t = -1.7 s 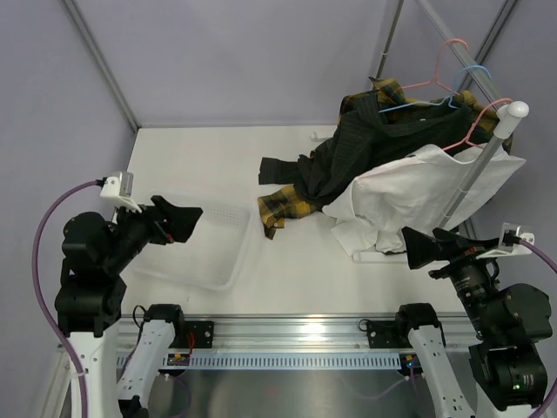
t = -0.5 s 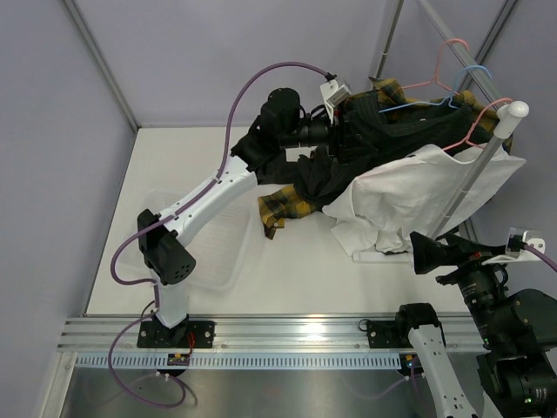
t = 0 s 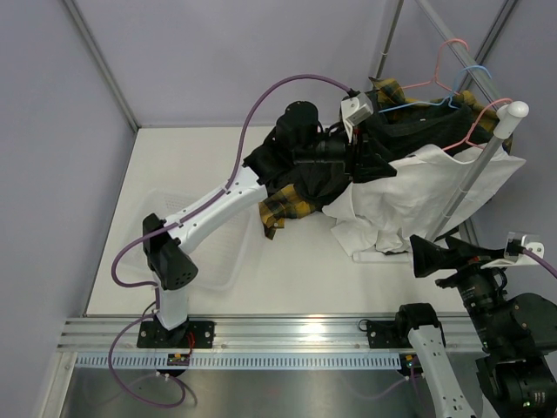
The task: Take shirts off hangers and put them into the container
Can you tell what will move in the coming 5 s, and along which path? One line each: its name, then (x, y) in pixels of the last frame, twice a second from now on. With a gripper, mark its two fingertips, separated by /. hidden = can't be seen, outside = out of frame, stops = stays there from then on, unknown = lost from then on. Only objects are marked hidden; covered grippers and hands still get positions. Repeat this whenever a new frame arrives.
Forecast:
white shirt: (416, 197) (419, 194) (422, 191) (417, 190) (377, 199) (343, 210) (337, 224) (337, 226) (338, 226) (340, 222) (324, 221)
pink wire hanger: (453, 158) (453, 152) (453, 147) (443, 145) (390, 156) (344, 168) (339, 181) (339, 183) (341, 183) (357, 182) (373, 190)
robot's left gripper: (392, 156)/(396, 170) (396, 160)/(400, 170) (402, 172)/(402, 172) (400, 161)/(400, 161) (366, 168)/(366, 168) (294, 201)/(294, 201) (297, 209)/(298, 210) (295, 212)/(295, 212) (289, 207)/(302, 219) (266, 235)/(266, 235) (229, 219)/(229, 219)
robot's right gripper: (415, 235)/(448, 236) (416, 237)/(450, 238) (416, 237)/(451, 238) (417, 237)/(451, 237) (411, 230)/(445, 229) (378, 176)/(401, 175) (347, 154)/(367, 149) (338, 152)/(358, 149) (338, 152)/(338, 152) (370, 145)/(370, 145) (398, 153)/(398, 153)

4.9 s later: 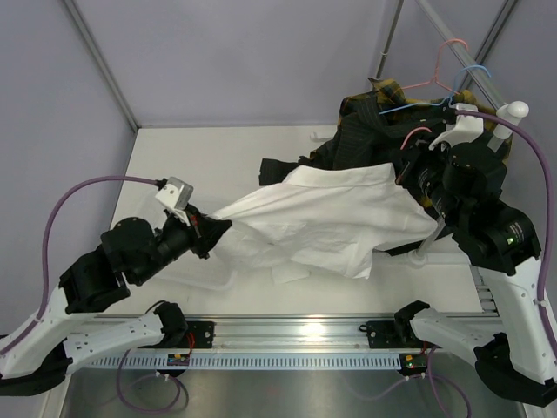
white shirt: (323, 219) (334, 232) (346, 244) (354, 256) (348, 266) (345, 269) (339, 272) (332, 274) stops
pink wire hanger: (373, 190) (366, 189) (359, 188) (352, 189) (352, 196) (355, 180) (380, 160) (404, 141) (436, 136) (446, 145) (475, 148)
robot's left gripper: (230, 220)/(230, 220) (239, 245)/(239, 245) (240, 232)/(253, 244) (255, 168)/(272, 202) (295, 191)/(305, 218) (294, 196)/(294, 196) (266, 188)/(266, 188) (351, 156)/(351, 156) (383, 152)/(383, 152) (397, 157)/(397, 157) (287, 170)/(313, 200)
robot's right gripper: (398, 153)/(398, 153) (388, 149)/(388, 149) (392, 140)/(392, 140) (374, 155)/(374, 155) (369, 162)/(369, 162) (376, 174)/(411, 171) (380, 214)/(380, 214) (356, 242)/(356, 242) (358, 242)/(358, 242) (361, 243)/(361, 243) (359, 241)/(370, 241)

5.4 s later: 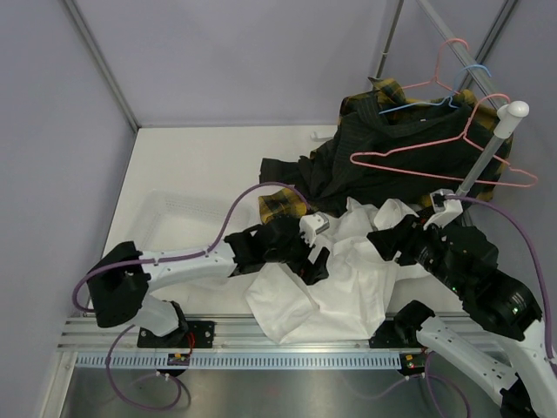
white shirt: (332, 274) (332, 274) (332, 273) (321, 271) (265, 238) (195, 196) (125, 154) (134, 164) (148, 177) (187, 216) (208, 245)
pink wire hanger: (452, 152) (471, 152) (460, 149) (472, 147) (473, 146) (469, 146) stops
robot's left gripper: (310, 253)/(328, 274) (348, 256)/(366, 276) (352, 257)/(372, 274) (333, 260)/(334, 260) (227, 182)/(228, 182) (99, 136)/(100, 136) (43, 101)/(45, 101) (90, 66)/(91, 66) (99, 110)/(100, 110) (160, 192)/(161, 192) (190, 230)/(191, 230)
robot's right gripper: (368, 234)/(384, 233) (383, 239)/(397, 238) (385, 241)/(399, 240) (388, 242)/(401, 241) (392, 242)/(405, 239) (382, 235)/(395, 232) (367, 231)/(381, 228) (364, 229)/(378, 226) (363, 229)/(377, 226) (365, 232)/(378, 229) (372, 237)/(385, 233)

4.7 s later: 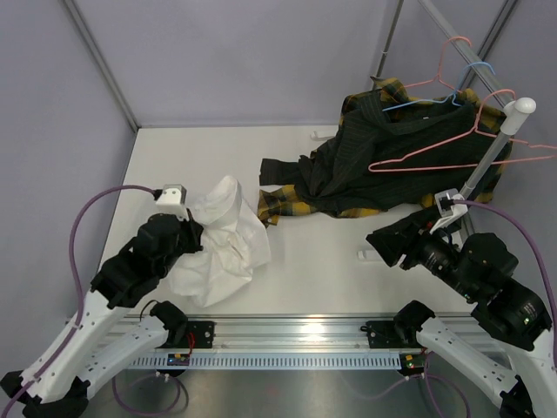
white shirt: (216, 246) (200, 244) (194, 248) (199, 243) (204, 243) stops
translucent plastic basket: (184, 239) (184, 239) (186, 239) (197, 233) (201, 231) stops
robot's left gripper: (199, 226)/(200, 226) (168, 225)/(169, 225) (165, 228)/(166, 228) (198, 209)/(198, 209) (192, 220)/(212, 216) (260, 141)/(282, 157) (336, 124)/(348, 151) (359, 108)/(367, 139) (358, 102)/(368, 134) (371, 115)/(377, 141) (378, 136)/(378, 137)
robot's right gripper: (367, 235)/(380, 231) (376, 240)/(388, 235) (376, 239)/(388, 235) (376, 239)/(389, 234) (380, 238)/(393, 233) (421, 236)/(434, 232) (442, 245)/(455, 241) (441, 243)/(455, 240) stops

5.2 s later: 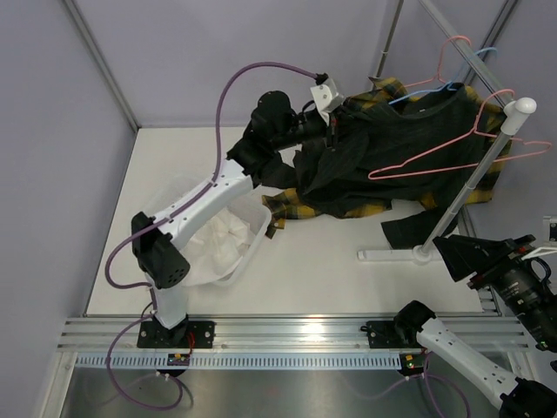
dark pinstriped shirt: (386, 159) (364, 156) (321, 206) (311, 211) (312, 219) (313, 220) (316, 214) (314, 216) (324, 216) (349, 206) (364, 206)
blue wire hanger: (431, 99) (394, 92) (336, 157) (320, 165) (320, 173) (322, 173) (337, 167) (350, 174) (362, 175) (399, 172) (410, 176)
robot's left gripper: (368, 120)/(368, 120) (326, 121)/(327, 121) (280, 179)/(280, 179) (266, 190)/(266, 191) (267, 194)/(267, 194) (264, 196)/(268, 201) (261, 217)/(262, 218) (241, 218)/(241, 218) (244, 225)/(244, 225) (231, 215)/(240, 222) (279, 181)/(294, 201)
robot's right gripper: (436, 236)/(451, 234) (411, 202)/(431, 200) (343, 144)/(361, 140) (335, 143)/(353, 138) (333, 140)/(351, 136) (330, 140)/(330, 140) (363, 120)/(363, 120) (377, 133)/(377, 133) (381, 135)/(381, 135) (460, 137)/(460, 137) (438, 141)/(438, 141)

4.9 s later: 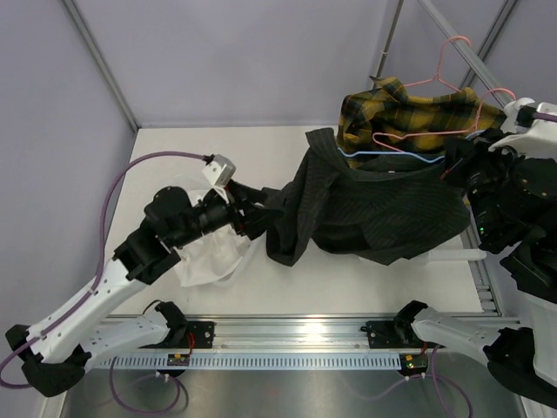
dark pinstriped shirt: (366, 203) (361, 212) (360, 211) (349, 224) (351, 245) (353, 251) (356, 252) stops
blue wire hanger: (413, 174) (403, 180) (401, 178) (378, 185) (371, 203) (365, 211) (344, 192) (317, 167) (334, 142) (385, 120) (412, 116)
robot's left gripper: (267, 194)/(283, 211) (302, 177)/(302, 177) (301, 195)/(301, 195) (271, 216)/(271, 218) (249, 171)/(265, 218) (289, 193)/(296, 217) (306, 211)/(306, 211) (256, 185)/(256, 185) (261, 149)/(261, 149) (340, 131)/(340, 131) (368, 120)/(368, 120)
robot's right gripper: (451, 138)/(451, 138) (436, 145)/(436, 145) (440, 140)/(440, 140) (423, 143)/(423, 143) (402, 155)/(402, 155) (388, 167)/(388, 167) (367, 169)/(393, 163) (372, 199)/(407, 199) (389, 225)/(389, 225) (392, 245)/(392, 245) (394, 248)/(394, 248)

